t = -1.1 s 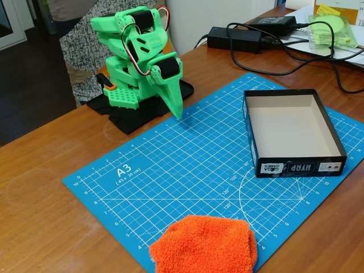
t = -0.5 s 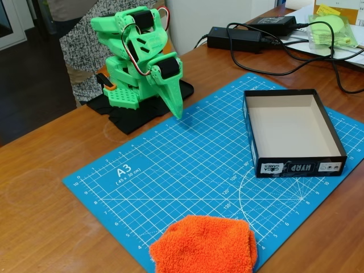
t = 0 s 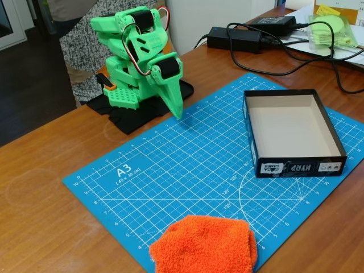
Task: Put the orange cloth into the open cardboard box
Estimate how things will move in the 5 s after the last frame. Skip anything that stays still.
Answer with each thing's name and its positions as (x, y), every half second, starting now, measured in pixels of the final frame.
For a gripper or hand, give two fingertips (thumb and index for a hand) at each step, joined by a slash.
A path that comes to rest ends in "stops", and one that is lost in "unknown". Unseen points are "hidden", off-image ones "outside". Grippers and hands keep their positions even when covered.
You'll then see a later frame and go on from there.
orange cloth: (204, 249) (204, 249) (204, 249) (204, 249) (204, 249) (214, 254) (218, 251) (213, 241) (222, 208) (270, 139) (299, 106)
gripper: (181, 117)/(181, 117) (179, 119)/(179, 119) (166, 110)/(164, 107) (165, 179)/(165, 190) (178, 192)/(180, 200) (182, 247)/(184, 262) (219, 242)/(225, 246) (212, 231)/(213, 232) (227, 192)/(228, 193) (270, 127)/(271, 127) (294, 96)/(295, 95)

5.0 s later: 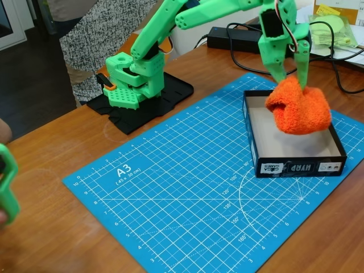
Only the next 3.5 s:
orange cloth: (299, 106) (286, 112) (283, 119) (281, 121) stops
green teleoperation handle: (3, 183) (12, 197) (14, 183) hidden hidden hidden hidden hidden
human hand: (5, 217)/(2, 210) (18, 237)/(23, 226) (36, 216)/(12, 203) outside outside outside outside outside
gripper: (294, 96)/(295, 95) (280, 96)/(282, 96) (274, 104)/(312, 102) (287, 65)/(330, 52) (205, 14)/(205, 13) (200, 108)/(200, 108) (196, 110)/(196, 110) (196, 110)/(196, 110)

